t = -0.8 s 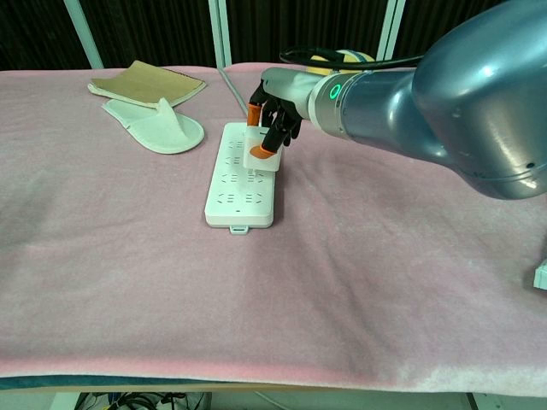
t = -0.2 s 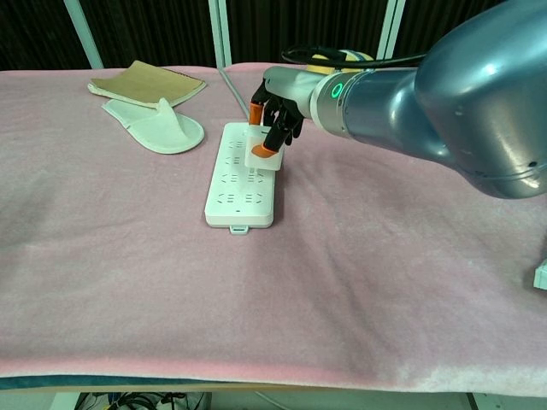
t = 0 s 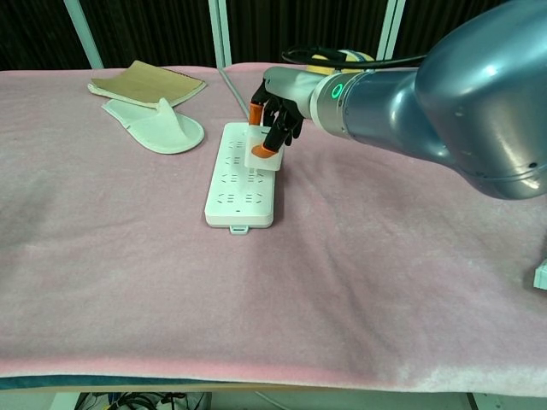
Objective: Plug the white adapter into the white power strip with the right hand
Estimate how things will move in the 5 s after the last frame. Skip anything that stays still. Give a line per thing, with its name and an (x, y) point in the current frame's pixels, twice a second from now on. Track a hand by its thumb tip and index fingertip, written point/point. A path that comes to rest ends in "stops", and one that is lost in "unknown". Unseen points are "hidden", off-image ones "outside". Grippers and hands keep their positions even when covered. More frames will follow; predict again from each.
white adapter: (264, 148) (262, 154) (263, 158) (258, 158) (256, 160) (255, 161) (255, 162) (253, 163) (253, 165) (258, 166) (260, 167)
robot hand with orange fingertips: (255, 150)/(254, 129) (252, 157)/(252, 136) (253, 161)/(253, 140) (249, 163)/(246, 142) (246, 166)/(243, 145) (245, 168)/(243, 147) (245, 170)/(243, 149) (245, 174)/(242, 152) (244, 177)/(241, 154) (249, 180)/(246, 158) (251, 183)/(246, 160)

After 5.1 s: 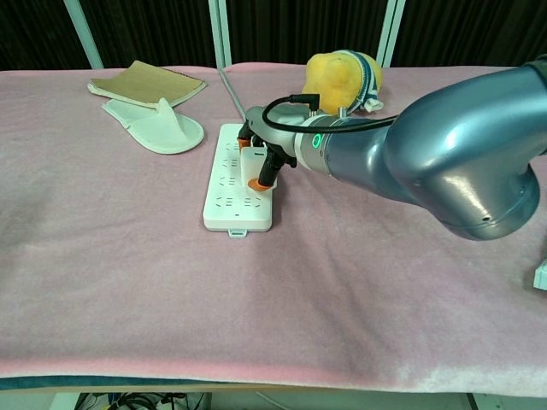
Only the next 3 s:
robot hand with orange fingertips: (250, 184)/(245, 161) (255, 185)/(250, 161) (261, 187)/(254, 159) (270, 175)/(261, 146) (296, 139)/(284, 103) (487, 114)/(460, 40) outside

